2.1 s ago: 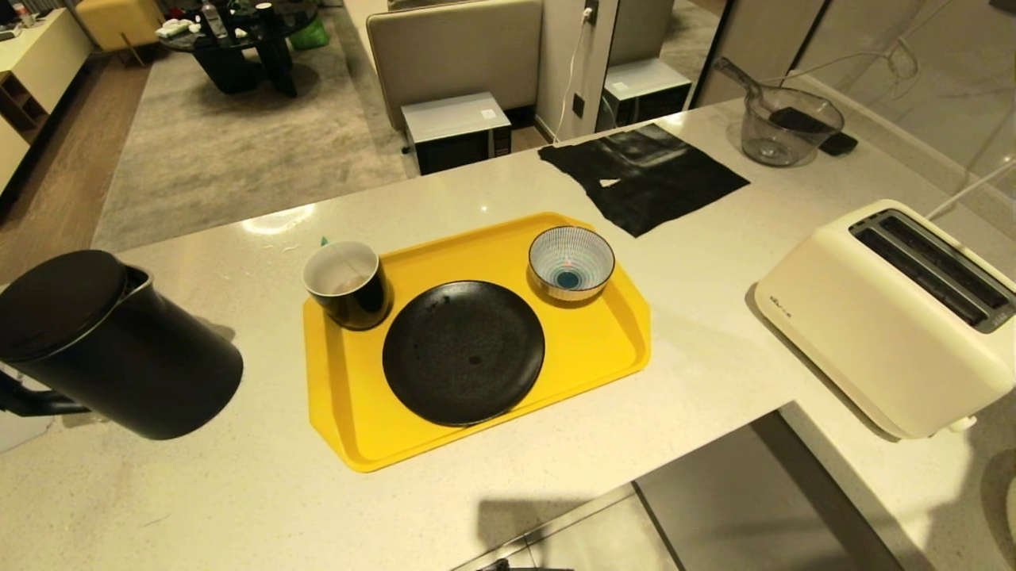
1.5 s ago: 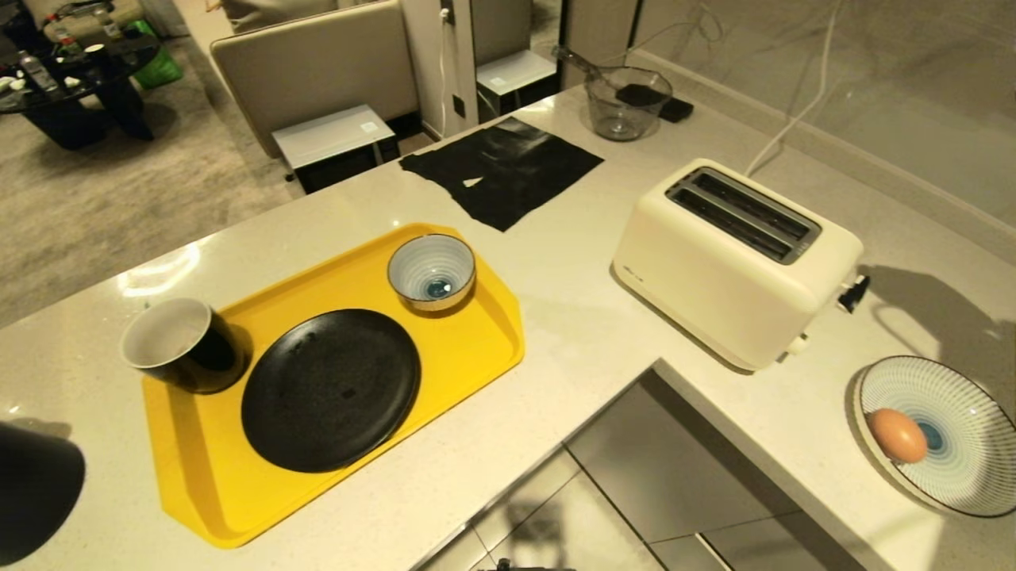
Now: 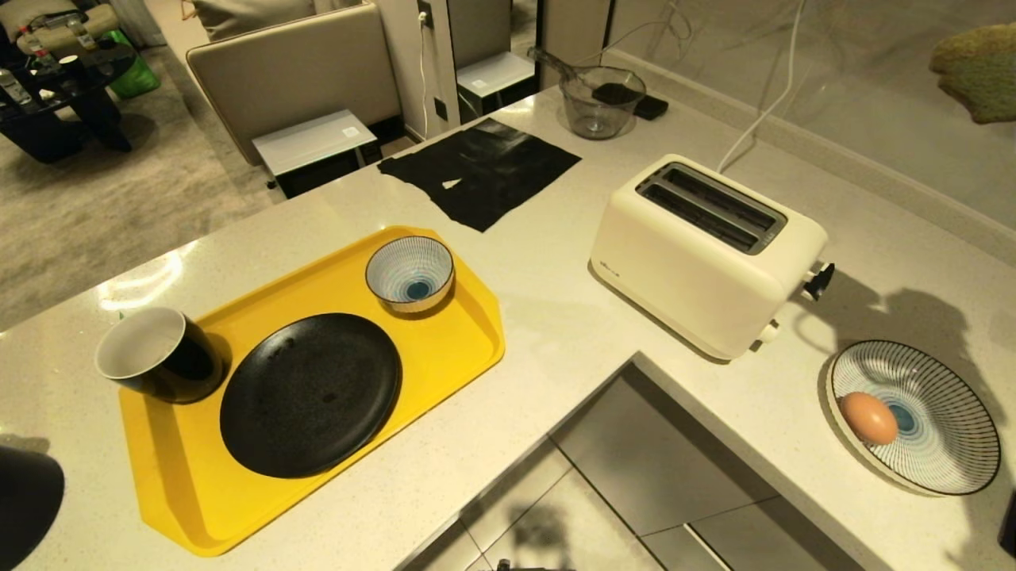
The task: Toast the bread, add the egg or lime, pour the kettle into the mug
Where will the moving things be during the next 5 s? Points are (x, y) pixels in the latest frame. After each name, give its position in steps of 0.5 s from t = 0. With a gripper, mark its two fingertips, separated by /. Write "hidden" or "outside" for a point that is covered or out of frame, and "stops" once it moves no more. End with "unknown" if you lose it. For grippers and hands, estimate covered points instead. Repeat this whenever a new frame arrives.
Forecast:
green bread slice: (987, 76) (993, 62) (998, 48) (1001, 36) (961, 51) (876, 86) (812, 108) (767, 120) (747, 127) (738, 131) (730, 138)
black toaster lever: (819, 281) (811, 270) (803, 260) (796, 251) stops
robot's right gripper: outside outside outside outside outside (882, 60)/(881, 67) (782, 74)/(781, 81) (739, 106)/(738, 111) (721, 84)/(720, 89) (717, 106)/(716, 111) (711, 119)/(710, 124)

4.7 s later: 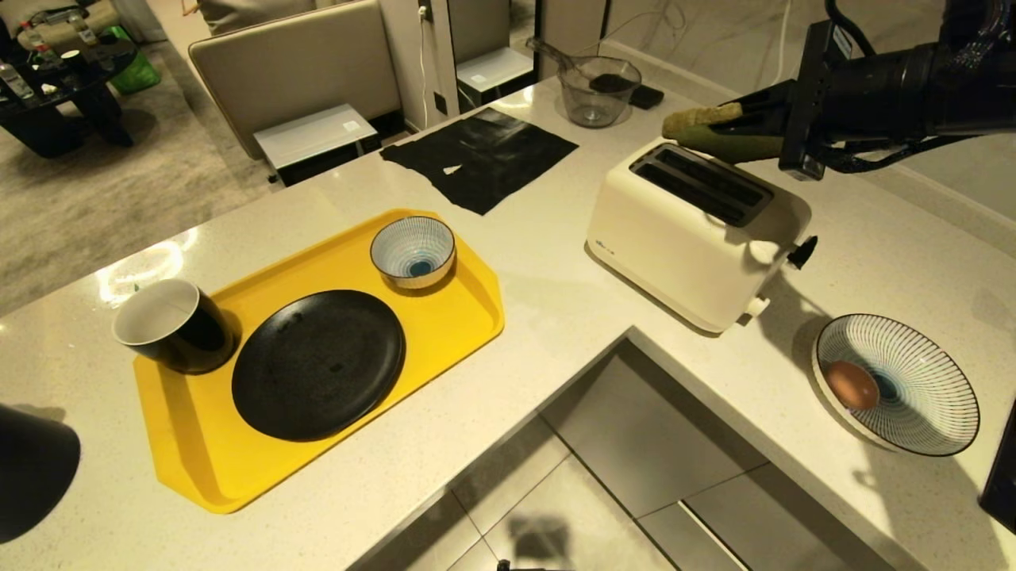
green bread slice: (733, 133) (730, 145) (729, 156) (724, 170) (736, 155) (740, 149) (737, 151) (731, 142) (722, 117) (716, 104) (713, 116)
robot's right gripper: (714, 112)/(713, 117) (709, 136)/(708, 140) (714, 133)/(713, 138) (705, 145)/(705, 149) (722, 124)/(721, 128) (729, 112)/(728, 117) (720, 126)/(719, 130) (721, 101)/(719, 105) (710, 84)/(708, 88) (707, 72)/(705, 76) (706, 85)/(704, 89)

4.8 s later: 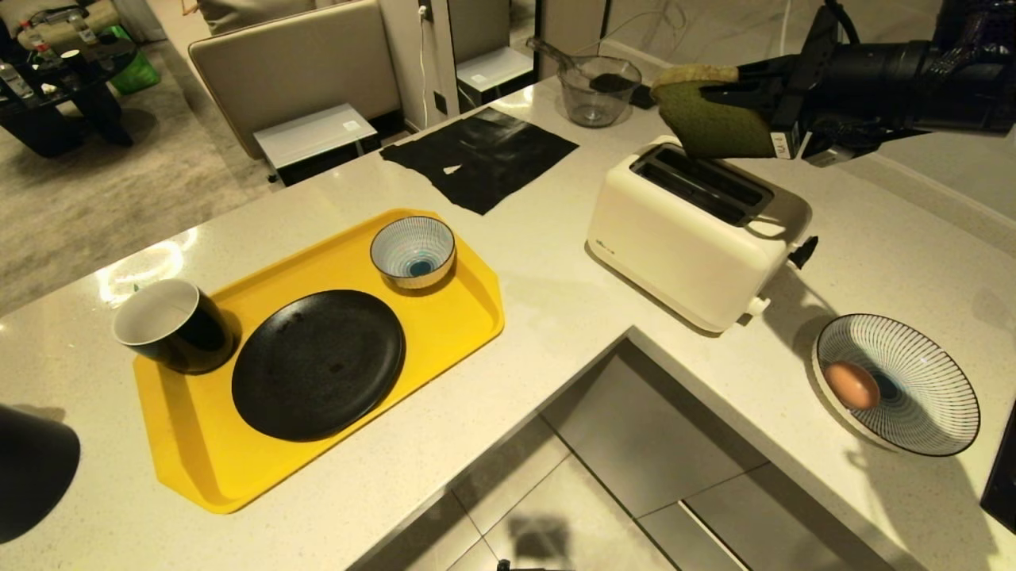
green bread slice: (714, 111) (709, 120) (701, 124) (691, 131) (695, 145) (698, 159) stops
robot's right gripper: (706, 80)/(705, 84) (704, 92)/(703, 96) (694, 92)/(692, 96) (681, 95)/(680, 99) (687, 119)/(686, 122) (690, 131)/(689, 134) (692, 120)/(690, 123) (688, 124)/(686, 128) (690, 120)/(688, 124) (692, 115)/(687, 124) (705, 91)/(679, 142)

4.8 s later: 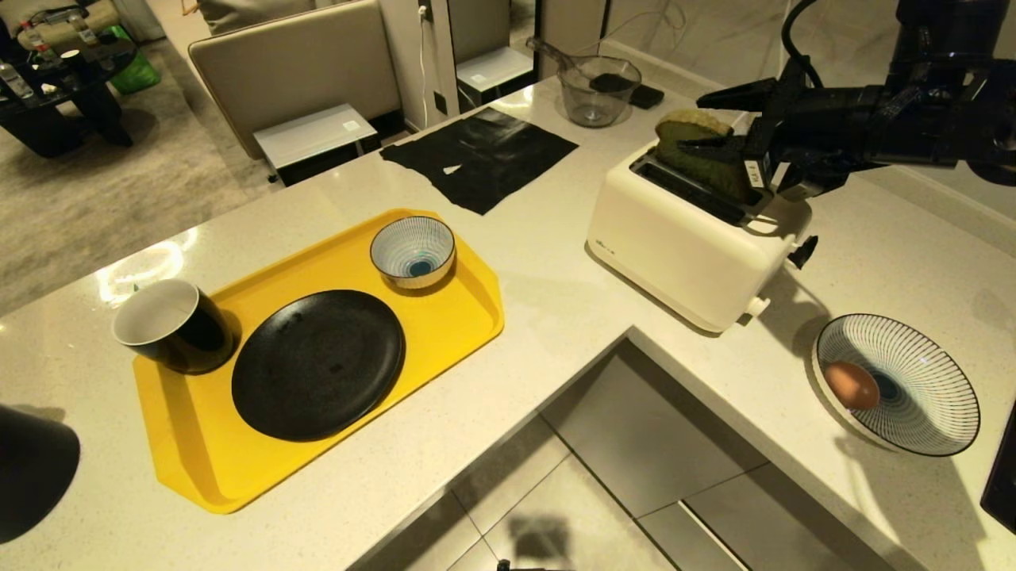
robot's right gripper: (700, 100)/(681, 138) (723, 78)/(690, 142) (780, 17)/(732, 102) outside/(795, 89) (894, 19)/(910, 147) (870, 152)/(956, 208) (876, 187)/(922, 214) (877, 223)/(879, 223) (847, 238)/(848, 239) (811, 233)/(812, 234) (798, 247)/(799, 248)

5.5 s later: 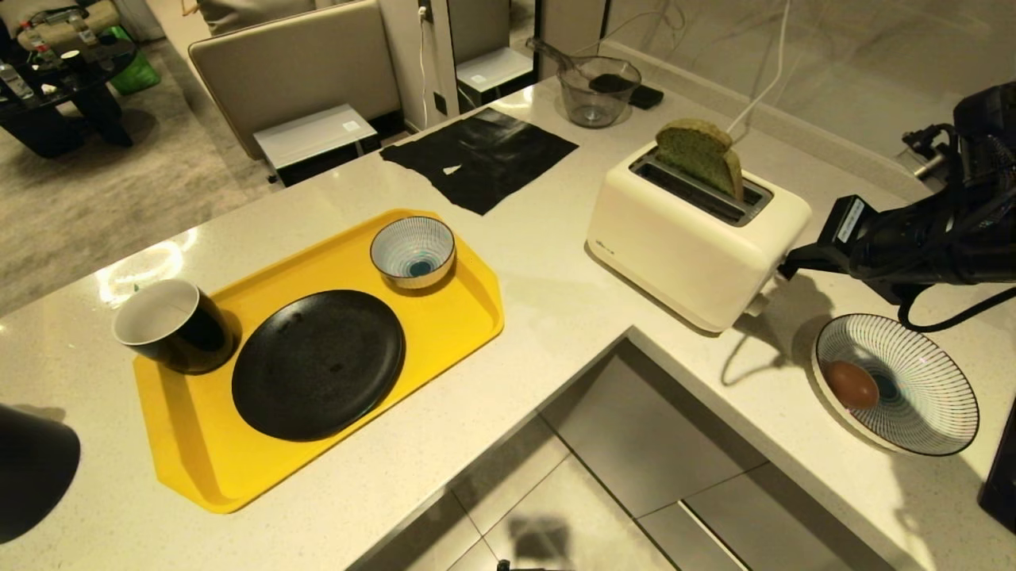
black toaster lever: (791, 265) (784, 272) (777, 280) (772, 286) (772, 287) (772, 287) (772, 287) (772, 287) (773, 285) (775, 282) (777, 278)
robot's right gripper: (790, 257)/(791, 257) (780, 271)/(781, 271) (774, 279)/(775, 280) (771, 286)/(772, 286) (770, 290)/(771, 290) (770, 288)/(771, 289) (771, 287)/(772, 288) (772, 286)/(773, 287) (773, 284)/(774, 285) (775, 280)/(776, 280) (778, 272)/(779, 273)

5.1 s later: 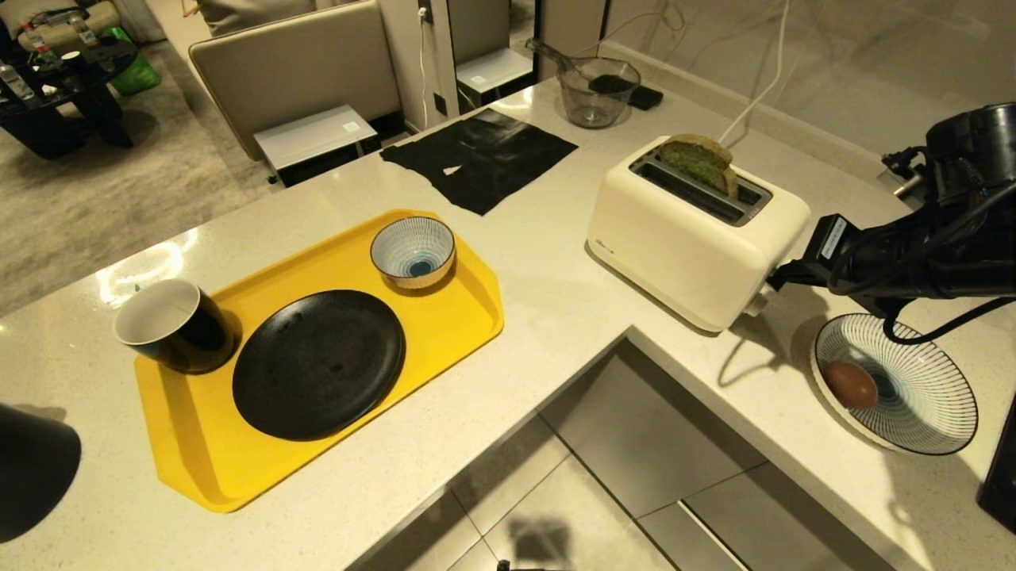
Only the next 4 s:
green bread slice: (697, 179) (703, 176) (712, 171) (718, 168) stops
black toaster lever: (778, 278) (783, 272) (790, 265) (794, 260) stops
robot's right gripper: (779, 270)/(780, 271) (784, 257)/(785, 258) (805, 215)/(806, 216) (826, 171)/(827, 172) (796, 159)/(829, 169) (756, 159)/(806, 167) (728, 166)/(790, 154) (702, 157)/(765, 145) (719, 149)/(744, 145)

